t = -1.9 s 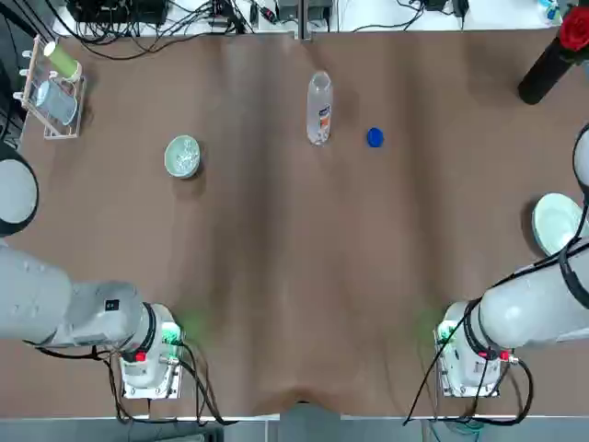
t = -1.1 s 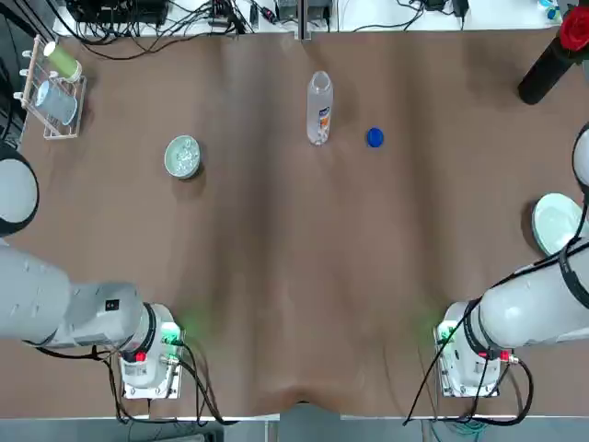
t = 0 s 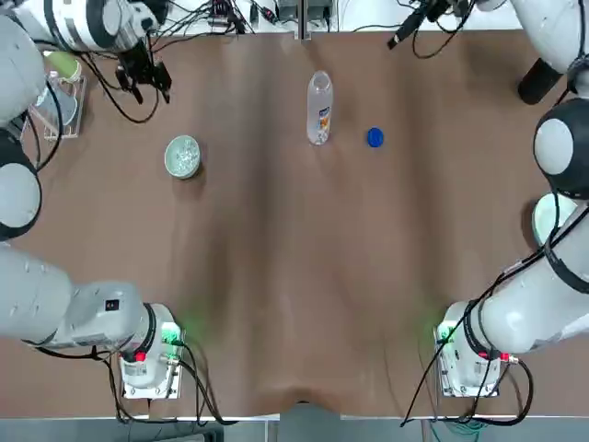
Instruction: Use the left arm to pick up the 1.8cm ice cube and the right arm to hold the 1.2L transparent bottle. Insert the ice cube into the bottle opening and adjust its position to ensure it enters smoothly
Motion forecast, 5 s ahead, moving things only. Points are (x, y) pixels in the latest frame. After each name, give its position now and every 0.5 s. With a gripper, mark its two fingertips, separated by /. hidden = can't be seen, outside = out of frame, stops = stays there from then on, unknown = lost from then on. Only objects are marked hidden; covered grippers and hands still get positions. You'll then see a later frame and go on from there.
small clear ice cube: (186, 159) (186, 159) (186, 159) (186, 159) (186, 159) (186, 159) (186, 159) (186, 159) (183, 154) (177, 138) (195, 111)
left gripper: (141, 102)/(168, 102) (153, 137)/(179, 136) (163, 144)/(188, 143) (169, 153)/(192, 152) (173, 157)/(195, 157) (176, 161)/(196, 159) (180, 161)/(192, 159) (181, 160)/(190, 158) (178, 155)/(188, 153) (172, 139)/(182, 137) (189, 113)/(200, 110)
right gripper: (389, 48)/(392, 39) (369, 80)/(368, 61) (348, 109)/(345, 86) (339, 122)/(337, 96) (334, 127)/(333, 100) (328, 129)/(328, 102) (323, 128)/(326, 103) stops

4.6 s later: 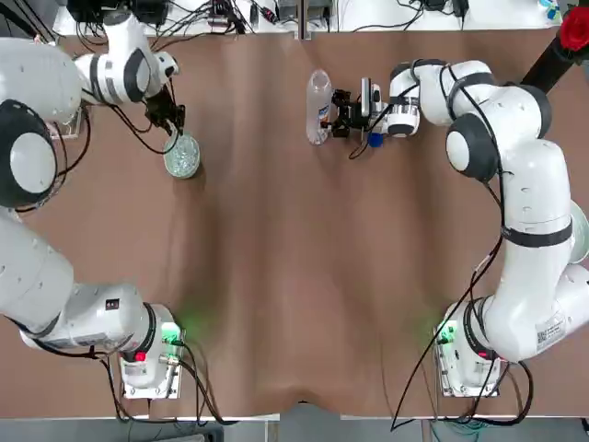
small clear ice cube: (176, 134) (200, 106) (223, 77) (257, 62) (298, 61) (314, 67) (317, 74) (318, 75) (318, 75) hidden hidden
left gripper: (170, 135)/(180, 134) (194, 107)/(205, 104) (217, 79)/(229, 75) (252, 65)/(264, 59) (292, 65)/(304, 57) (308, 72)/(320, 62) (312, 79)/(323, 70) (313, 81)/(324, 72) (313, 81)/(325, 71) (314, 84)/(328, 73) (298, 80)/(316, 68)

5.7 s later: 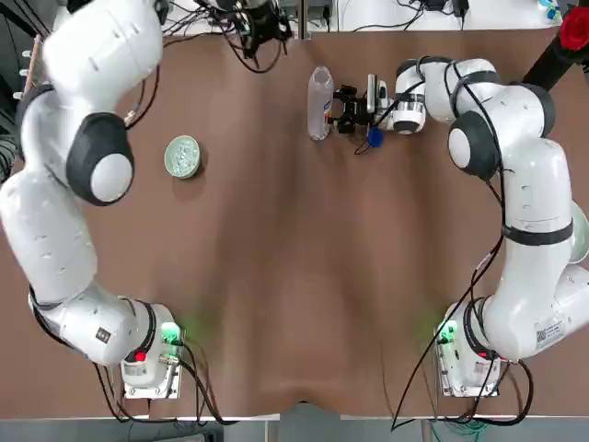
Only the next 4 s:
right gripper: (328, 121)/(330, 95) (352, 103)/(353, 81) (375, 86)/(375, 67) (399, 69)/(398, 53) (435, 41)/(438, 31) (484, 18)/(485, 10) (514, 7)/(513, 1) stops

